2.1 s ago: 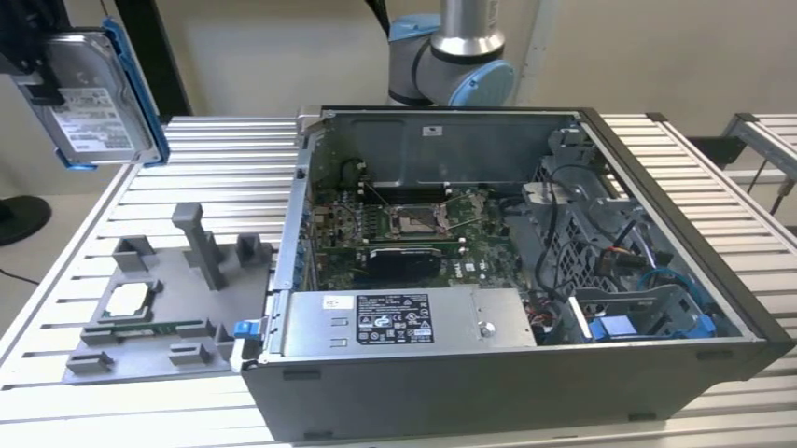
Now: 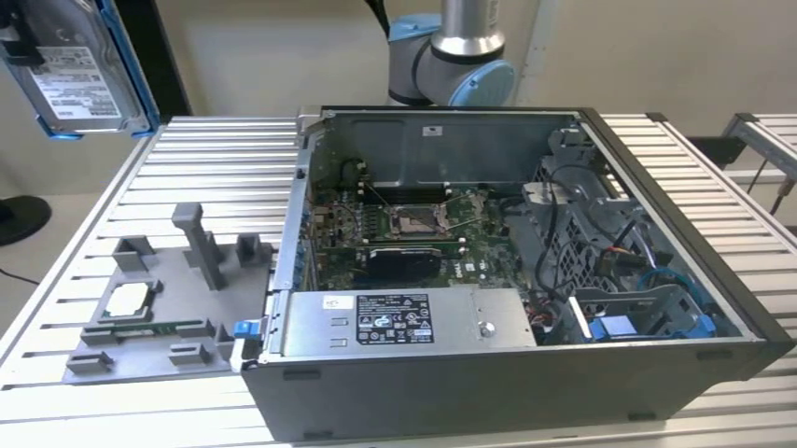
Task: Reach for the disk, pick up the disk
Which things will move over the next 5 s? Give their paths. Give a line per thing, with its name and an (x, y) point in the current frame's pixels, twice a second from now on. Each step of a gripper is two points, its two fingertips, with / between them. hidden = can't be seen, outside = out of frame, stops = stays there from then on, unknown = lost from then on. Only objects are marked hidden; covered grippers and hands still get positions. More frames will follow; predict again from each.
hard disk in blue caddy: (71, 63) (84, 63) (97, 63) (110, 63) (123, 63) (138, 63) (154, 63) (169, 63) (185, 62) (200, 62) (213, 62)
gripper: (42, 58)/(42, 58) (51, 58)/(51, 58) (68, 58)/(68, 58) (84, 58)/(84, 58) (99, 57)/(99, 57) (116, 57)/(116, 57) (134, 57)/(134, 57) (151, 57)/(151, 57) (166, 57)/(166, 57) (181, 56)/(181, 56) (196, 56)/(196, 56)

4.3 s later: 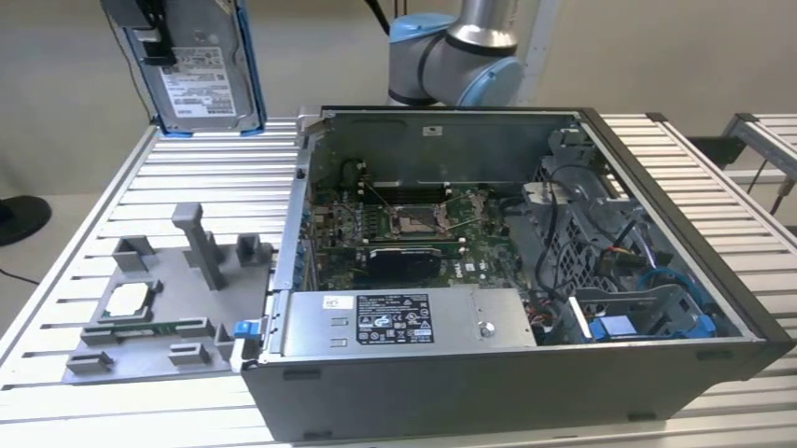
hard disk in blue caddy: (194, 62) (208, 62) (221, 62) (235, 62) (248, 62) (260, 62) (273, 62) (286, 62) (299, 62) (310, 62) (322, 62)
gripper: (175, 57)/(175, 57) (190, 56)/(190, 56) (204, 56)/(204, 56) (218, 56)/(218, 56) (231, 56)/(231, 56) (245, 56)/(245, 56) (258, 56)/(258, 56) (272, 56)/(272, 56) (285, 56)/(285, 56) (297, 55)/(297, 55) (309, 55)/(309, 55)

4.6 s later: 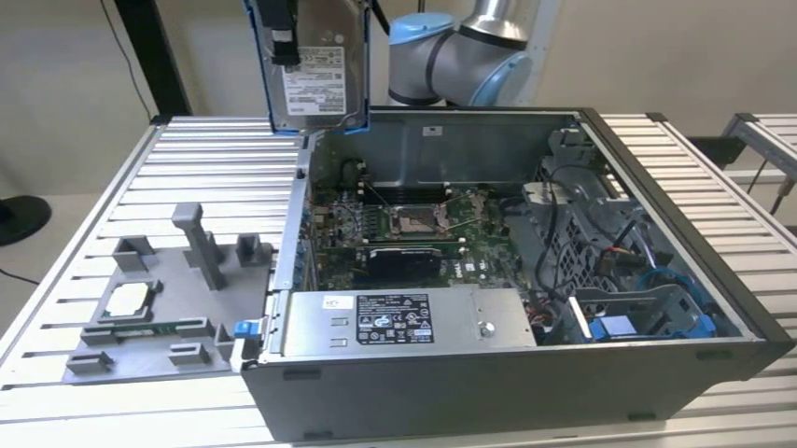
hard disk in blue caddy: (313, 62) (324, 61) (336, 61) (347, 61) (358, 61) (369, 61) (381, 61) (395, 61) (409, 61) (423, 61) (435, 61)
gripper: (300, 55)/(300, 55) (311, 55)/(311, 55) (323, 55)/(323, 55) (334, 55)/(334, 55) (345, 55)/(345, 55) (356, 55)/(356, 55) (367, 55)/(367, 55) (381, 55)/(381, 55) (396, 55)/(396, 55) (409, 55)/(409, 55) (422, 55)/(422, 55)

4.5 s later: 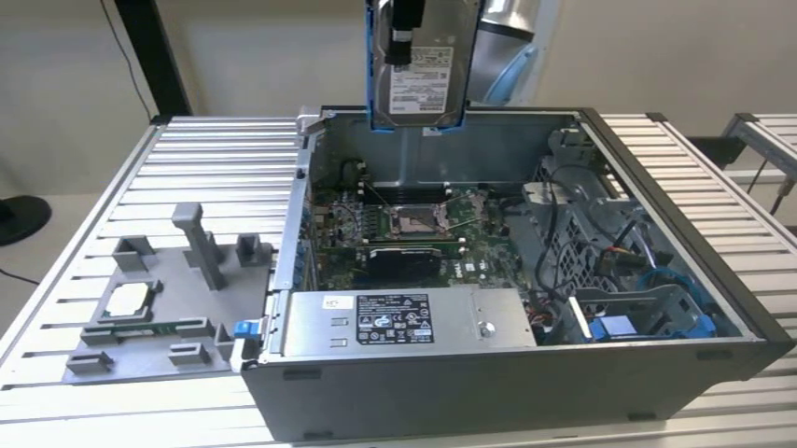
hard disk in blue caddy: (423, 61) (435, 61) (448, 61) (460, 61) (475, 61) (492, 61) (510, 61) (527, 61) (543, 60) (555, 60) (562, 61)
gripper: (409, 55)/(409, 55) (422, 55)/(422, 55) (435, 54)/(435, 54) (446, 54)/(446, 54) (459, 54)/(459, 54) (478, 54)/(478, 54) (497, 54)/(497, 54) (513, 54)/(513, 54) (528, 54)/(528, 54) (542, 54)/(542, 54) (546, 54)/(546, 54)

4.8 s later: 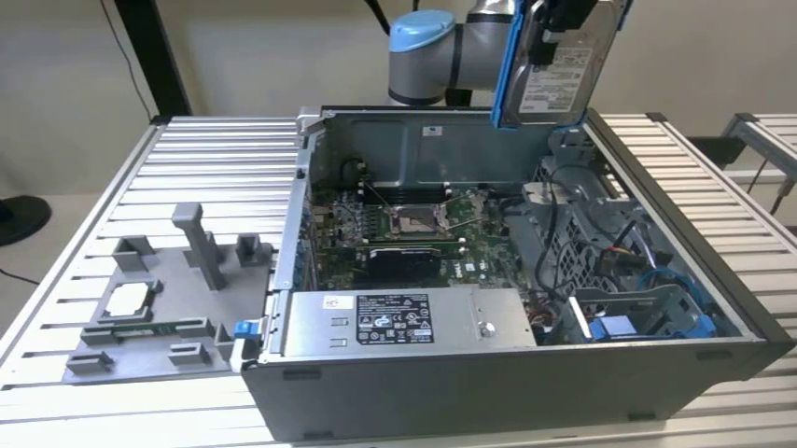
hard disk in blue caddy: (562, 60) (564, 62) (566, 64) (568, 66) (570, 68) (577, 76) (583, 82) (589, 88) (596, 95) (603, 101) (611, 108)
gripper: (546, 54)/(546, 54) (547, 54)/(547, 54) (548, 54)/(548, 54) (551, 57)/(551, 57) (556, 64)/(556, 64) (561, 71)/(561, 71) (567, 78)/(567, 78) (572, 84)/(572, 84) (578, 91)/(578, 91) (584, 99)/(584, 99) (592, 109)/(592, 109)

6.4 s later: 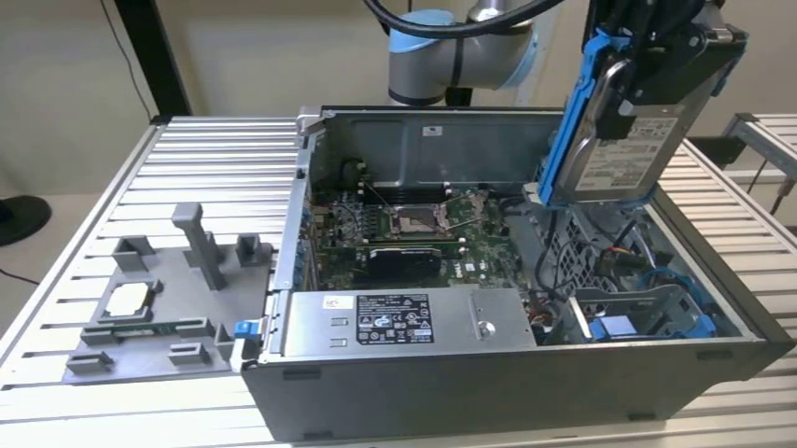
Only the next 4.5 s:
hard disk in blue caddy: (638, 128) (647, 136) (658, 144) (666, 154) (676, 166) (685, 179) (689, 183) (693, 186) (697, 189) (701, 193)
gripper: (613, 127)/(613, 127) (623, 135)/(623, 135) (631, 145)/(631, 145) (640, 156)/(640, 156) (650, 167)/(650, 167) (660, 179)/(660, 179) (667, 189)/(667, 189) (667, 191)/(667, 191) (672, 193)/(672, 193) (676, 195)/(676, 195)

